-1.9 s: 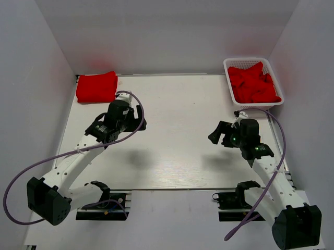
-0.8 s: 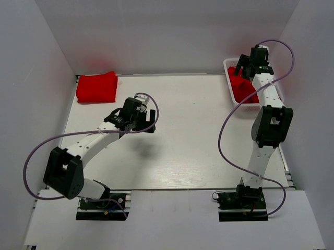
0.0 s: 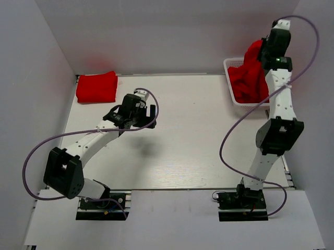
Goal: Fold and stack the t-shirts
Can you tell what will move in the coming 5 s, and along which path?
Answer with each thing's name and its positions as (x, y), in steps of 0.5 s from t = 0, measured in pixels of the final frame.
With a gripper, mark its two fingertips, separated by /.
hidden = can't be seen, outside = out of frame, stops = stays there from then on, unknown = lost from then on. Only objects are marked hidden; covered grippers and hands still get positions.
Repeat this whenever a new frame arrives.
red t-shirt: (254, 74) (252, 52) (213, 79) (191, 117) (182, 134) (182, 134) (182, 134) (182, 134) (181, 135) (185, 109) (180, 97)
robot's left gripper: (140, 121)/(156, 123) (132, 128)/(149, 128) (124, 135)/(141, 132) (121, 137)/(138, 133) (134, 137)/(150, 136) (143, 127)/(159, 126) (154, 125)/(163, 125) (168, 127)/(168, 127) (165, 127)/(165, 127) (157, 98)/(157, 98) (116, 68)/(116, 68)
robot's right gripper: (263, 56)/(263, 56) outside (232, 24)/(232, 24) (189, 136)/(199, 135) (207, 118)/(222, 119) (212, 116)/(227, 120) (203, 118)/(217, 121) (198, 120)/(211, 122) (194, 121)/(194, 121) (204, 81)/(204, 81) (239, 65)/(239, 65)

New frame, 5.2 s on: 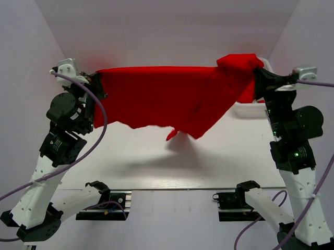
red t-shirt: (177, 95) (185, 101) (185, 105) (180, 130) stops
robot's left gripper: (97, 72)/(97, 72) (85, 83)/(85, 83) (90, 83)/(90, 83) (126, 107)/(126, 107) (114, 99)/(129, 95) (109, 131)/(125, 124) (114, 149)/(126, 143) (127, 142)/(127, 142) (124, 146)/(124, 146) (122, 148)/(122, 148) (120, 146)/(120, 146)
robot's right gripper: (257, 66)/(257, 66) (275, 68)/(275, 68) (277, 60)/(277, 60) (213, 83)/(213, 83) (198, 81)/(213, 81) (207, 107)/(223, 108) (212, 129)/(227, 131) (212, 143)/(226, 148) (211, 163)/(226, 170) (205, 173)/(221, 181) (212, 179)/(212, 179)

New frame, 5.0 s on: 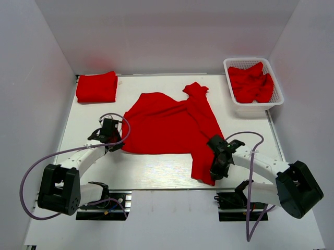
red t-shirt: (178, 130) (175, 124) (171, 108) (189, 110) (191, 136) (175, 150) (169, 143) (169, 135) (168, 136) (166, 140) (166, 141)
robot's left gripper: (120, 146)/(120, 146) (121, 134)/(121, 134) (104, 86)/(104, 86) (63, 60)/(63, 60) (30, 77)/(30, 77) (98, 70)/(98, 70) (120, 99)/(120, 99) (122, 89)/(122, 89) (117, 89)/(117, 89) (114, 93)/(114, 93) (112, 97)/(112, 97)
robot's right gripper: (212, 179)/(213, 179) (208, 148)/(208, 148) (240, 89)/(240, 89) (324, 51)/(324, 51) outside (251, 48)/(251, 48) (203, 79)/(203, 79) (207, 85)/(207, 85) (211, 91)/(211, 91) (211, 113)/(211, 113) (209, 125)/(209, 125)

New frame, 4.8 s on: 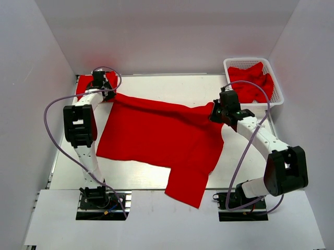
red t-shirt: (165, 141) (166, 142) (166, 142) (166, 142) (173, 140) (176, 132) (176, 126) stops
robot's left gripper: (113, 97)/(113, 97) (107, 104)/(115, 100) (104, 95)/(118, 88) (122, 95)/(134, 90) (121, 108)/(134, 103) (122, 101)/(134, 96) (123, 96)/(135, 91) (120, 95)/(133, 90) (121, 105)/(134, 99) (120, 105)/(133, 100) (104, 145)/(118, 135)
robot's right gripper: (209, 118)/(209, 118) (200, 137)/(213, 142) (196, 115)/(210, 119) (188, 111)/(201, 115) (200, 106)/(211, 113) (199, 99)/(210, 102) (202, 95)/(213, 97) (202, 90)/(214, 91) (197, 114)/(207, 118) (202, 106)/(213, 109) (210, 133)/(226, 135)

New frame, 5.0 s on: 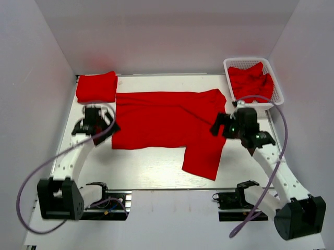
red t-shirt: (176, 125) (176, 125) (176, 125) (176, 125) (176, 125) (176, 125) (174, 123) (172, 120) (171, 116) (172, 113) (172, 111)
robot's left gripper: (105, 140)/(119, 130) (105, 161)/(119, 150) (108, 151)/(118, 143) (119, 143)/(119, 143) (116, 147)/(116, 147) (116, 147)/(116, 147) (117, 146)/(117, 146) (118, 136)/(118, 136) (118, 125)/(118, 125) (118, 115)/(118, 115) (117, 109)/(117, 109)
robot's right gripper: (210, 129)/(225, 131) (206, 158)/(221, 161) (203, 158)/(218, 161) (203, 159)/(219, 162) (202, 172)/(218, 175) (205, 174)/(210, 175) (208, 162)/(208, 162) (211, 135)/(211, 135) (211, 114)/(211, 114) (213, 101)/(213, 101) (214, 96)/(214, 96)

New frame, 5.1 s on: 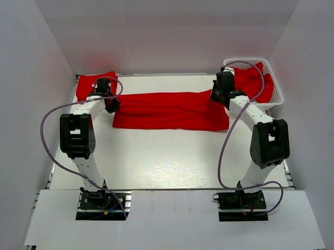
red t-shirt: (172, 110) (171, 109) (171, 109) (171, 109) (169, 108) (169, 108) (170, 111) (166, 130) (164, 135) (164, 135) (170, 132)
robot's left gripper: (118, 109)/(118, 109) (113, 108)/(125, 100) (111, 104)/(124, 96) (118, 119)/(131, 111) (120, 118)/(132, 111) (121, 115)/(133, 108) (121, 123)/(134, 116) (135, 172)/(146, 166) (132, 145)/(145, 142) (127, 140)/(142, 135) (146, 149)/(160, 147)
robot's right gripper: (214, 96)/(214, 96) (206, 87)/(212, 88) (200, 93)/(213, 95) (191, 105)/(203, 107) (180, 98)/(191, 99) (188, 104)/(200, 106) (199, 109)/(212, 113) (197, 101)/(209, 104) (191, 94)/(203, 94) (192, 116)/(204, 119) (191, 101)/(203, 104)

